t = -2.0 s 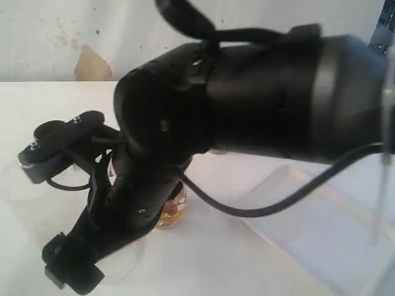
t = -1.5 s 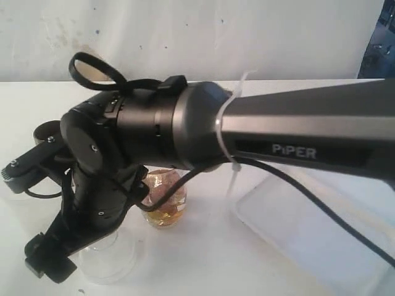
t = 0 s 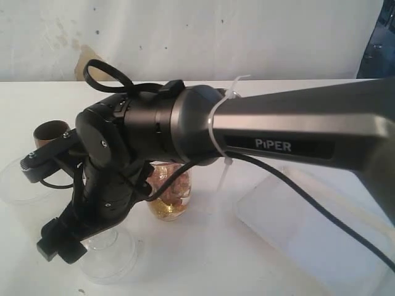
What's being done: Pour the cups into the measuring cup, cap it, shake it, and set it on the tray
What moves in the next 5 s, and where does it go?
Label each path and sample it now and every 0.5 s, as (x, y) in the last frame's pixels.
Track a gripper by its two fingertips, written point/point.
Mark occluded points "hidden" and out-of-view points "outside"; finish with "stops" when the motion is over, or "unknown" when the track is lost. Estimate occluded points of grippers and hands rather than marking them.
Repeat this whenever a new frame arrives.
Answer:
clear domed shaker lid: (106, 254) (106, 254) (104, 258) (100, 194) (153, 131) (164, 126) (166, 133) (165, 131) (165, 134) (165, 137) (165, 138)
robot's right gripper: (65, 260)/(115, 216) (70, 261)/(112, 223) (80, 268)/(114, 235) (74, 238)/(102, 214) (173, 109)/(200, 99) (147, 126)/(174, 117) (156, 124)/(183, 114) (152, 125)/(179, 115) (154, 130)/(180, 121) (152, 131)/(178, 122) (152, 136)/(178, 126)

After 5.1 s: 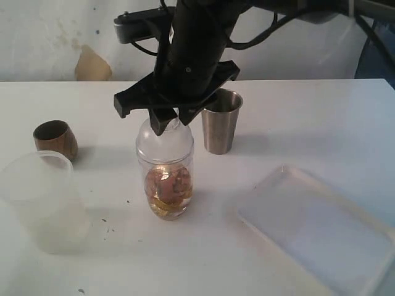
clear domed shaker lid: (165, 138) (165, 137) (165, 137) (159, 134) (143, 133) (139, 136) (139, 136) (139, 136) (137, 135) (135, 129) (138, 104)
clear measuring cup with ingredients: (167, 176) (167, 176) (167, 176) (162, 175) (148, 174) (144, 175) (144, 175) (144, 175) (143, 175) (141, 170) (143, 149)
robot's right gripper: (152, 136)/(177, 127) (152, 140)/(177, 129) (148, 151)/(186, 133) (147, 122)/(170, 113) (161, 143)/(180, 132) (127, 101)/(185, 67) (147, 190)/(197, 149) (127, 200)/(173, 160) (101, 182)/(150, 153) (107, 172)/(150, 151) (109, 159)/(154, 140)

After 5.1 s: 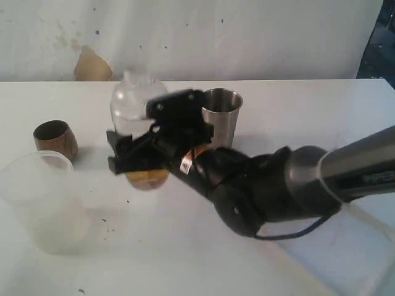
clear domed shaker lid: (139, 99) (140, 53) (118, 57) (96, 61) (85, 70) (77, 80) (69, 91) (61, 102) (53, 114) (51, 120) (49, 107)
clear measuring cup with ingredients: (143, 144) (146, 117) (133, 122) (120, 127) (120, 122) (124, 114) (125, 106) (114, 100) (103, 94) (97, 83) (93, 63)
robot's right gripper: (113, 129)/(160, 115) (107, 104)/(155, 90) (77, 118)/(127, 92) (82, 100)/(136, 84) (88, 112)/(139, 92) (114, 162)/(136, 117) (101, 127)/(111, 77) (95, 134)/(83, 83) (94, 132)/(70, 86) (97, 119)/(68, 78) (88, 104)/(58, 61)

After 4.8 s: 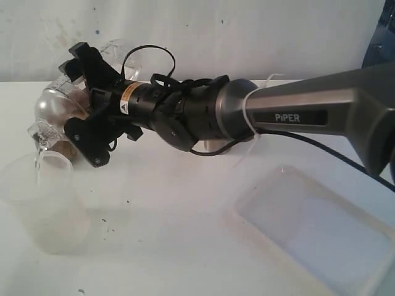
clear domed shaker lid: (54, 117) (42, 91) (46, 86) (52, 84) (51, 82) (51, 82) (50, 81) (50, 80) (50, 80) (50, 82) (51, 88)
clear measuring cup with ingredients: (98, 73) (86, 47) (89, 42) (94, 38) (93, 36) (92, 35) (92, 34) (91, 33) (91, 33) (92, 35) (89, 38)
robot's right gripper: (92, 109)/(62, 67) (79, 85)/(48, 40) (86, 79)/(57, 33) (89, 76)/(57, 32) (87, 72)/(55, 29) (87, 72)/(55, 29) (86, 71)/(54, 27) (86, 71)/(54, 27) (86, 71)/(54, 27) (87, 73)/(55, 29) (86, 73)/(51, 32)

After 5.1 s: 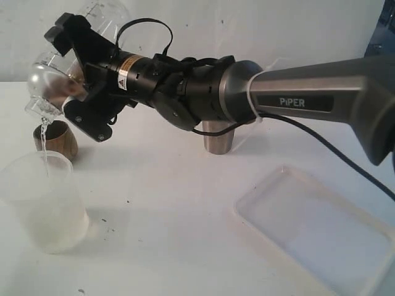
clear domed shaker lid: (51, 90) (47, 103) (45, 115) (47, 123) (46, 124) (44, 123) (42, 122) (40, 120) (37, 114) (67, 24) (99, 1)
clear measuring cup with ingredients: (88, 38) (76, 44) (66, 49) (62, 53) (60, 53) (58, 52) (57, 51) (57, 50) (59, 48) (85, 48) (94, 49)
robot's right gripper: (85, 74)/(48, 34) (77, 78)/(34, 43) (71, 81)/(25, 52) (69, 84)/(19, 62) (67, 83)/(16, 62) (65, 82)/(14, 60) (63, 80)/(12, 58) (63, 80)/(12, 58) (62, 80)/(13, 56) (52, 42)/(94, 6) (59, 21)/(112, 25)

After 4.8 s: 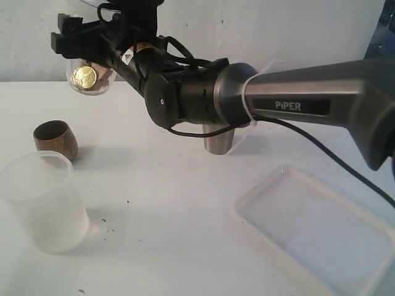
clear domed shaker lid: (99, 1) (103, 3) (125, 13) (218, 39) (261, 86) (303, 132) (304, 137) stops
clear measuring cup with ingredients: (94, 49) (100, 54) (132, 76) (222, 106) (257, 141) (292, 175) (294, 178) stops
robot's right gripper: (58, 21)/(112, 24) (59, 21)/(112, 25) (63, 64)/(115, 49) (198, 96)/(246, 78) (267, 146)/(316, 136) (260, 155)/(316, 148) (260, 156)/(318, 146) (258, 136)/(318, 126) (249, 79)/(311, 70) (325, 0)/(328, 0) outside

